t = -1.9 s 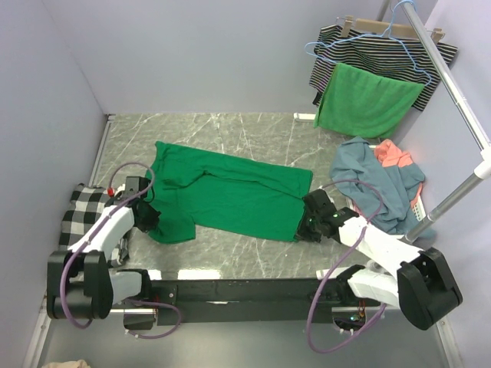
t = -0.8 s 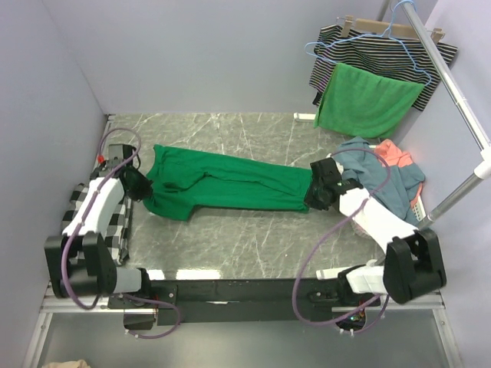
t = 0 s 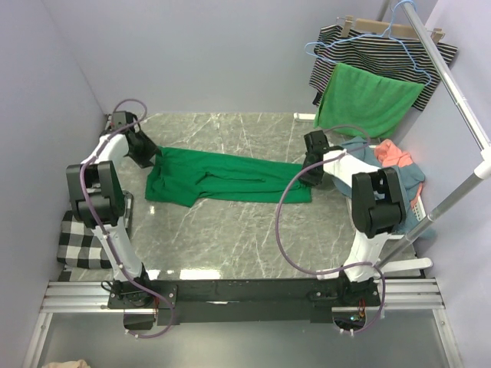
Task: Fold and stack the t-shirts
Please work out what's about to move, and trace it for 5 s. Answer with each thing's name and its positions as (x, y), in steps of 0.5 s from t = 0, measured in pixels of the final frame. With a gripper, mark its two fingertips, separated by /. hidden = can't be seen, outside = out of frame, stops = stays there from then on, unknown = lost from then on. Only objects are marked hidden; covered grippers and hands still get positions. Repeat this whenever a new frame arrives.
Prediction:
robot's left gripper: (154, 164)/(161, 156) (151, 183)/(169, 167) (150, 186)/(167, 169) (152, 196)/(169, 179) (150, 193)/(167, 176) (149, 192)/(166, 175) (147, 193)/(164, 176) (143, 189)/(160, 172) (142, 188)/(160, 171) (162, 175)/(177, 161) (184, 164)/(196, 152)
robot's right gripper: (303, 182)/(308, 184) (283, 164)/(294, 167) (222, 185)/(231, 186) (194, 194)/(203, 194) (192, 194)/(200, 195) (189, 202)/(197, 202) (193, 201)/(193, 201) (186, 173)/(186, 173) (202, 157)/(211, 159) (225, 158)/(238, 160) (240, 177)/(252, 177)

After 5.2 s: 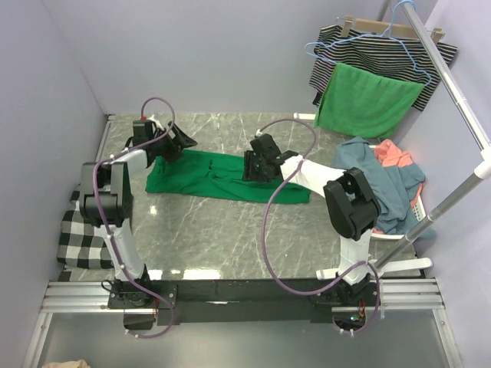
green t-shirt: (227, 176) (228, 176) (227, 177) (221, 182) (206, 197) (205, 202) (212, 200) (213, 199) stops
robot's left gripper: (184, 154)/(196, 143) (177, 146)/(191, 135) (175, 172)/(190, 160) (167, 162)/(183, 150) (163, 145)/(180, 135) (203, 133)/(219, 127) (185, 130)/(203, 122) (191, 149)/(207, 140) (209, 134)/(225, 127) (220, 132)/(234, 125) (204, 135)/(221, 127)
robot's right gripper: (244, 179)/(257, 179) (258, 173)/(271, 174) (284, 177)/(296, 180) (278, 193)/(290, 196) (237, 245)/(249, 243) (224, 257)/(237, 249) (245, 177)/(260, 176) (242, 168)/(256, 168) (243, 171)/(257, 171) (244, 179)/(257, 180) (244, 209)/(257, 208)

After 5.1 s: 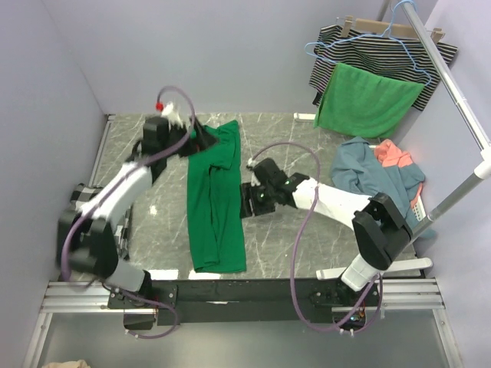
green t-shirt: (216, 197) (216, 197) (216, 197) (216, 197) (216, 197) (214, 184) stops
robot's left gripper: (201, 147)/(219, 141) (197, 232)/(213, 223) (182, 252)/(204, 239) (175, 183)/(196, 169) (203, 154)/(221, 145) (210, 138)/(227, 130) (195, 150)/(214, 141) (186, 215)/(206, 205) (185, 231)/(204, 219) (189, 240)/(203, 232) (196, 239)/(196, 239)
robot's right gripper: (241, 216)/(254, 214) (239, 245)/(252, 241) (238, 246)/(251, 241) (236, 173)/(249, 174) (234, 166)/(247, 167) (239, 178)/(252, 179) (222, 207)/(235, 204) (227, 240)/(240, 236) (227, 242)/(236, 239) (236, 238)/(236, 238) (243, 237)/(243, 237)

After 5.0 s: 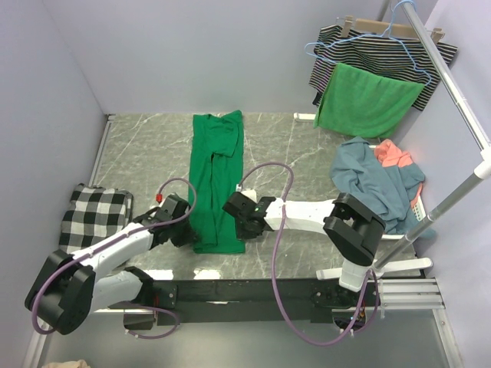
robot's left gripper: (196, 239)/(196, 239) (200, 239)/(200, 239) (198, 240)/(202, 238) (197, 241)/(198, 240) (195, 241)/(197, 240) (194, 243)/(195, 242) (194, 244)/(195, 243) (193, 244)/(195, 243) (186, 240)/(200, 232) (191, 250)/(203, 243) (198, 249)/(199, 248)
robot's right gripper: (243, 237)/(243, 237) (258, 235)/(258, 235) (255, 226)/(265, 225) (220, 213)/(229, 210) (208, 220)/(216, 217) (204, 233)/(210, 230) (219, 232)/(219, 232) (237, 242)/(247, 238) (256, 236)/(267, 236) (241, 243)/(250, 243) (241, 251)/(246, 251)

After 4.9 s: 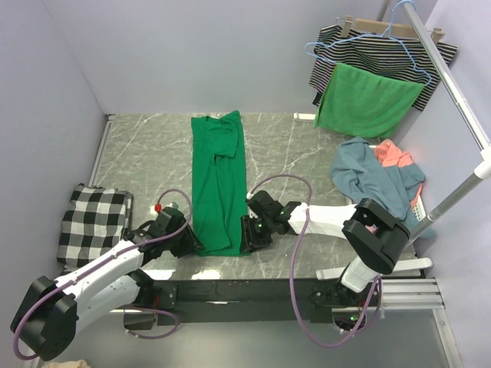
green t-shirt: (220, 185) (220, 185) (221, 185) (222, 185) (222, 175) (221, 165) (220, 160) (219, 159) (219, 159) (219, 159) (218, 155)
robot's left gripper: (195, 249)/(202, 245) (199, 248)/(199, 248) (200, 250)/(204, 248) (202, 249)/(202, 249) (204, 227)/(204, 227) (196, 199)/(196, 199) (199, 174)/(199, 174) (184, 172)/(205, 163) (196, 178)/(215, 170) (201, 178)/(219, 170) (202, 164)/(220, 157)
robot's right gripper: (240, 251)/(248, 251) (250, 248)/(250, 248) (249, 247)/(257, 247) (253, 248)/(253, 248) (249, 220)/(249, 220) (247, 185)/(247, 185) (243, 169)/(243, 169) (244, 161)/(253, 162) (227, 170)/(236, 171) (224, 179)/(233, 179) (231, 160)/(239, 161)

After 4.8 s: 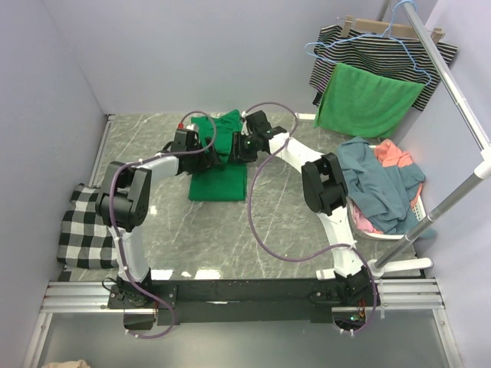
green t-shirt: (218, 156) (217, 154) (217, 153) (218, 154) (220, 158) (223, 171) (226, 186) (228, 193) (228, 193) (227, 198) (228, 200)
robot's left gripper: (202, 169)/(221, 162) (197, 155)/(216, 147) (181, 187)/(200, 176) (189, 182)/(207, 174) (199, 194)/(206, 191) (204, 217)/(208, 215) (200, 241)/(215, 235) (197, 242)/(212, 235) (207, 240)/(215, 237) (210, 246)/(210, 246) (209, 248)/(209, 248)
robot's right gripper: (229, 162)/(237, 163) (237, 160)/(247, 161) (244, 175)/(254, 177) (235, 182)/(244, 185) (234, 197)/(234, 197) (246, 214)/(246, 214) (252, 235)/(262, 235) (261, 233)/(273, 234) (251, 234)/(258, 235) (258, 238)/(258, 238) (260, 240)/(260, 240)

